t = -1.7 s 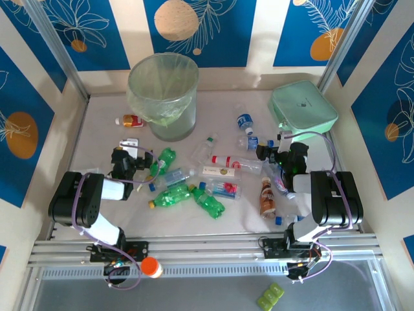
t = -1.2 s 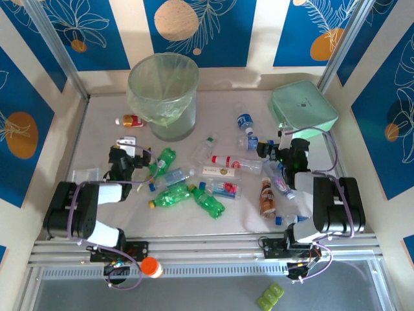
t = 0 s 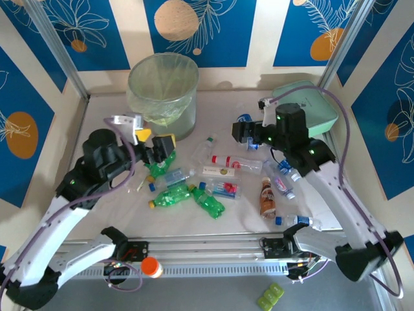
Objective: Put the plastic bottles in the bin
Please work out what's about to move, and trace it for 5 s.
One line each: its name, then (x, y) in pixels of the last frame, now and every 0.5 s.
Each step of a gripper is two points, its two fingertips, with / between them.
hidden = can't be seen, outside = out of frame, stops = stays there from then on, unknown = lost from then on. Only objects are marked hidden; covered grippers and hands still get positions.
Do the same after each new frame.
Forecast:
clear bottle with blue label and white cap: (244, 119) (244, 119) (244, 119) (244, 120) (245, 119) (232, 124) (216, 136) (203, 148) (202, 148) (201, 148) (175, 98)
robot's left gripper: (150, 131)/(172, 135) (162, 141)/(184, 139) (154, 143)/(177, 141) (157, 139)/(179, 140) (157, 138)/(179, 140) (158, 138)/(179, 142) (182, 136)/(194, 138) (194, 138)/(199, 142) (201, 138)/(204, 141) (202, 137)/(204, 140) (164, 88)/(169, 85)
robot's right gripper: (235, 126)/(259, 123) (239, 118)/(259, 120) (235, 114)/(252, 114) (238, 123)/(252, 122) (240, 121)/(250, 121) (238, 110)/(248, 111) (213, 149)/(219, 145) (204, 155)/(208, 151) (203, 157)/(206, 153) (202, 159)/(208, 151) (221, 155)/(229, 146)

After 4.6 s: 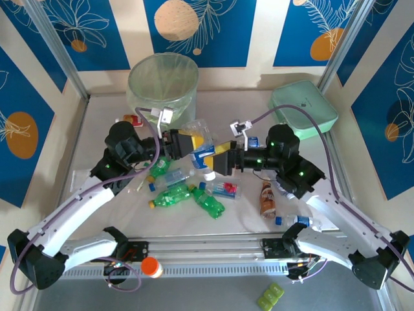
clear bottle with blue label and white cap: (201, 148) (168, 86) (157, 62) (168, 87) (171, 94) hidden hidden hidden hidden hidden hidden
robot's left gripper: (200, 136)/(202, 138) (159, 77)/(165, 72) (147, 57)/(155, 49) (162, 84)/(170, 79) (167, 93)/(179, 87) (166, 92)/(180, 85) (154, 75)/(170, 67) (94, 91)/(104, 72) (108, 123)/(111, 100) (123, 132)/(126, 112) (131, 133)/(134, 115)
robot's right gripper: (205, 158)/(212, 150) (221, 156)/(230, 147) (221, 157)/(231, 151) (224, 150)/(237, 149) (223, 151)/(235, 150) (225, 152)/(238, 150) (233, 148)/(249, 145) (233, 153)/(251, 150) (231, 150)/(249, 149) (229, 146)/(247, 147) (230, 145)/(247, 147)

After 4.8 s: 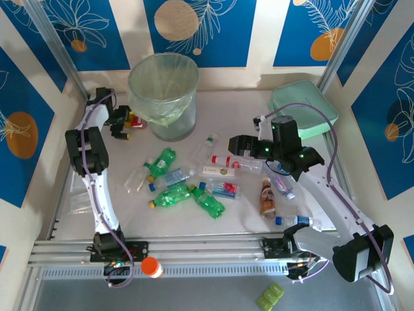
small bottle with red and gold label: (132, 122) (133, 124) (131, 128) (129, 128) (127, 128) (142, 89) (159, 74) (171, 83) hidden hidden hidden
robot's left gripper: (130, 135)/(134, 116) (132, 132)/(134, 118) (131, 135)/(134, 123) (122, 136)/(125, 123) (118, 127)/(126, 116) (128, 75)/(140, 69) (156, 61)/(166, 56) (164, 80)/(174, 76) (167, 88)/(183, 82) (165, 80)/(182, 74) (163, 97)/(181, 93)
robot's right gripper: (229, 144)/(247, 146) (231, 146)/(248, 148) (234, 145)/(250, 147) (236, 152)/(251, 152) (235, 154)/(250, 153) (235, 156)/(250, 154) (235, 157)/(250, 156) (235, 158)/(250, 158) (234, 158)/(250, 158) (237, 157)/(252, 156) (228, 172)/(243, 165)

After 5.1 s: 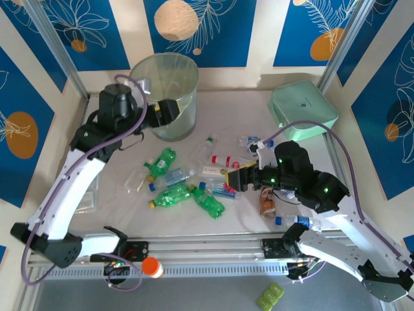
green bottle with yellow cap: (208, 201) (208, 201) (207, 202) (207, 203) (207, 203) (208, 198) (205, 179) (202, 174) (200, 173) (199, 166) (199, 154)
robot's left gripper: (161, 109)/(178, 106) (143, 155)/(161, 153) (138, 162)/(156, 160) (138, 162)/(156, 160) (139, 161)/(157, 160) (139, 161)/(157, 160) (166, 160)/(177, 160) (184, 157)/(187, 164) (199, 166)/(200, 175) (203, 167)/(203, 173) (201, 157)/(203, 161)
robot's right gripper: (227, 174)/(241, 167) (211, 195)/(227, 185) (205, 208)/(220, 196) (204, 210)/(219, 198) (208, 212)/(219, 203) (209, 209)/(219, 201) (205, 188)/(214, 182) (198, 187)/(203, 180) (196, 186)/(201, 180) (197, 186)/(201, 180) (202, 186)/(211, 175)

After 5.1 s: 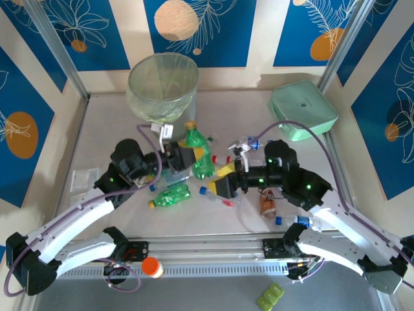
green bottle with yellow cap: (199, 152) (173, 89) (166, 75) (170, 86) (169, 95) hidden hidden hidden hidden hidden hidden
robot's left gripper: (199, 146)/(202, 150) (167, 87)/(176, 81) (157, 76)/(164, 66) (166, 93)/(175, 81) (168, 100)/(179, 83) (162, 85)/(173, 67) (155, 103)/(169, 87) (156, 153)/(171, 147) (156, 159)/(171, 160) (157, 162)/(172, 165) (158, 162)/(173, 166)
robot's right gripper: (209, 183)/(217, 172) (232, 177)/(243, 167) (235, 180)/(247, 170) (237, 178)/(251, 168) (238, 176)/(253, 166) (243, 173)/(258, 163) (235, 176)/(251, 170) (223, 193)/(240, 184) (218, 194)/(238, 184) (217, 201)/(236, 192) (220, 212)/(235, 201)

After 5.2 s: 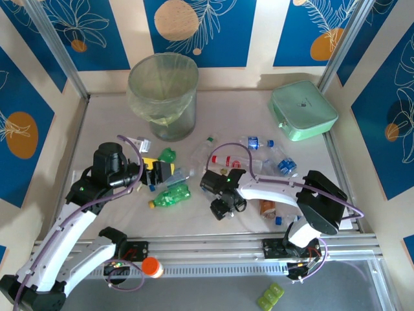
square clear bottle with blue cap and red flower label: (219, 201) (218, 201) (210, 181) (210, 164) (209, 163) (209, 164) (197, 131) (185, 98) (162, 72) (164, 84) (165, 93)
robot's left gripper: (158, 162)/(173, 166) (158, 162)/(173, 166) (162, 158)/(177, 161) (188, 154)/(195, 160) (210, 163)/(211, 171) (211, 164)/(212, 168) (209, 161)/(211, 166) (182, 99)/(190, 97) (154, 72)/(160, 64) (166, 95)/(173, 84) (166, 98)/(176, 81)
robot's right gripper: (222, 213)/(235, 203) (222, 212)/(231, 205) (215, 197)/(223, 192) (210, 181)/(214, 179) (209, 181)/(210, 178) (208, 183)/(210, 179) (217, 184)/(222, 176) (230, 175)/(240, 169) (229, 176)/(241, 172) (228, 181)/(241, 179) (228, 180)/(241, 178)

